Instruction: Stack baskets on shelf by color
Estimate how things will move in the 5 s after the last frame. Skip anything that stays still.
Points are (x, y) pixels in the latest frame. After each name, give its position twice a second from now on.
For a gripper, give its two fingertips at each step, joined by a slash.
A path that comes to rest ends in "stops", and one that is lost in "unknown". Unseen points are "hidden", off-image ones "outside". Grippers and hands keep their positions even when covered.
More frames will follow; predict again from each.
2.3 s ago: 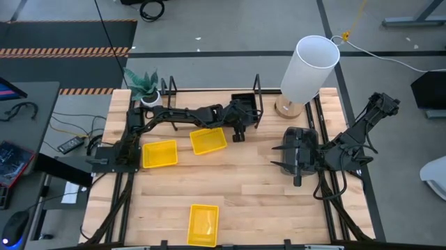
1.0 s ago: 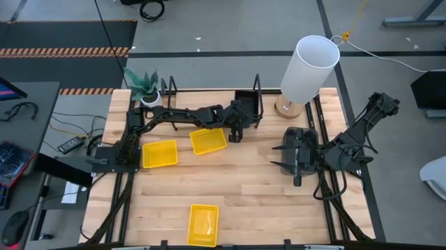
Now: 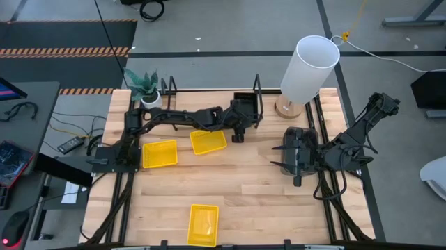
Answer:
yellow basket: (203, 225) (203, 225) (203, 225) (203, 225) (203, 225) (203, 225) (203, 225) (204, 207) (205, 190) (206, 172) (207, 161)
robot's left gripper: (249, 116)/(249, 125) (231, 129)/(231, 136) (217, 134)/(217, 138) (197, 157)/(197, 161) (200, 189)/(200, 193) (210, 200)/(210, 206) (208, 201)/(208, 212) (208, 203)/(208, 208) (206, 196)/(206, 196) (208, 155)/(208, 155) (201, 119)/(201, 119)

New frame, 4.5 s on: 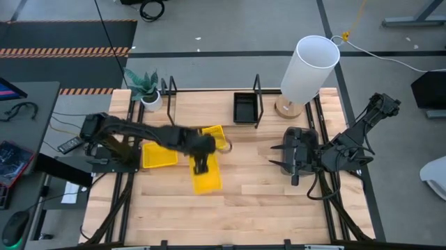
yellow basket: (206, 172) (207, 161) (209, 150) (210, 140) (213, 137) (211, 138) (208, 139) stops
robot's left gripper: (208, 155)/(208, 155) (201, 119)/(201, 119) (199, 125)/(199, 125) (196, 135)/(197, 135) (200, 132)/(201, 132) (196, 138)/(197, 138) (189, 141)/(190, 140) (192, 138)/(193, 138) (190, 137)/(191, 136) (192, 137)/(193, 137) (190, 140)/(195, 139)
robot's right gripper: (269, 160)/(270, 148) (269, 160)/(270, 148) (269, 160)/(270, 148) (269, 155)/(271, 143) (267, 146)/(270, 133) (270, 134)/(273, 123) (275, 135)/(277, 125) stops

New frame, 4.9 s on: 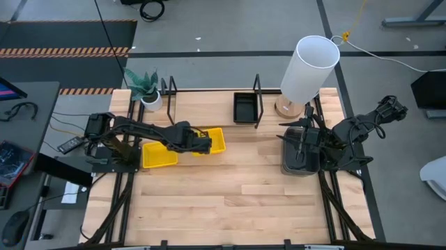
yellow basket: (207, 141) (207, 141) (207, 141) (207, 141) (207, 141) (207, 141) (207, 142) (204, 144) (199, 149) (192, 157) (194, 165)
yellow basket: (207, 142) (207, 142) (207, 142) (207, 142) (207, 142) (207, 142) (207, 143) (204, 144) (199, 150) (192, 157) (194, 166)
yellow basket: (160, 153) (160, 153) (159, 154) (157, 154) (168, 147) (183, 138) (196, 132) (201, 138) (198, 146) (192, 155) (194, 165)
robot's left gripper: (191, 140)/(194, 139) (178, 146)/(189, 146) (172, 151)/(181, 150) (170, 157)/(174, 156) (175, 156)/(176, 156) (190, 137)/(190, 137) (209, 130)/(210, 130) (215, 137)/(215, 137) (211, 148)/(211, 148) (205, 160)/(205, 160) (201, 178)/(201, 179)

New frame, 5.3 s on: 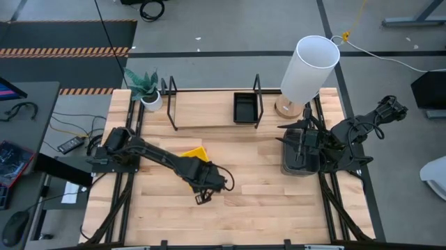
yellow basket: (197, 167) (197, 167) (197, 167) (207, 158) (215, 123) (217, 102) (219, 106) stops
yellow basket: (197, 167) (197, 167) (197, 167) (207, 159) (215, 124) (217, 103) (219, 106) stops
yellow basket: (197, 166) (197, 166) (197, 166) (207, 158) (215, 122) (217, 101) (219, 105) stops
robot's left gripper: (199, 181)/(200, 185) (203, 176)/(208, 185) (202, 177)/(206, 185) (210, 174)/(210, 175) (218, 139)/(219, 139) (222, 118)/(222, 119) (226, 122)/(226, 126) (224, 117)/(226, 126) (214, 119)/(216, 124) (218, 122)/(219, 125) (219, 118)/(221, 124)

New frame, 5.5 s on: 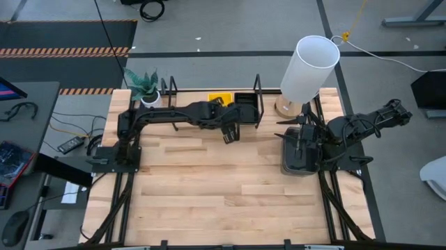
gray basket stack: (300, 151) (300, 151) (300, 151) (300, 151) (300, 151) (297, 151) (279, 150) (262, 150) (253, 153) (250, 160) (247, 167)
robot's left gripper: (228, 116)/(231, 124) (223, 130)/(224, 131) (227, 134)/(227, 135) (239, 128)/(239, 128) (231, 144)/(231, 145) (214, 154)/(214, 154) (195, 147)/(195, 147) (177, 142)/(177, 142) (170, 140)/(169, 141) (164, 134)/(164, 134) (170, 140)/(170, 140)
robot's right gripper: (274, 134)/(276, 124) (274, 134)/(276, 124) (267, 135)/(269, 125) (258, 129)/(261, 120) (266, 133)/(269, 126) (288, 143)/(290, 136) (291, 151)/(293, 144) (267, 162)/(267, 157) (254, 177)/(253, 173) (238, 179)/(237, 175) (254, 180)/(253, 174)

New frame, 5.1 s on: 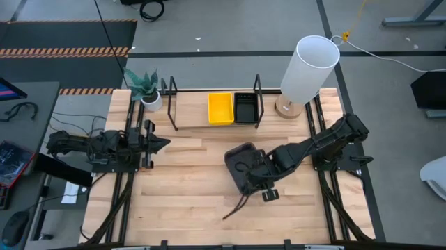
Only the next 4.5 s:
gray basket stack: (247, 169) (246, 169) (246, 169) (246, 168) (247, 164) (225, 152) (207, 121) (197, 96) (195, 98) (194, 100)
robot's right gripper: (257, 183)/(255, 176) (261, 194)/(256, 181) (259, 195)/(255, 183) (257, 191)/(254, 181) (255, 187)/(255, 186) (233, 180)/(232, 180) (211, 149)/(211, 148) (197, 120)/(197, 119) (194, 116)/(194, 115) (193, 120)/(193, 119)

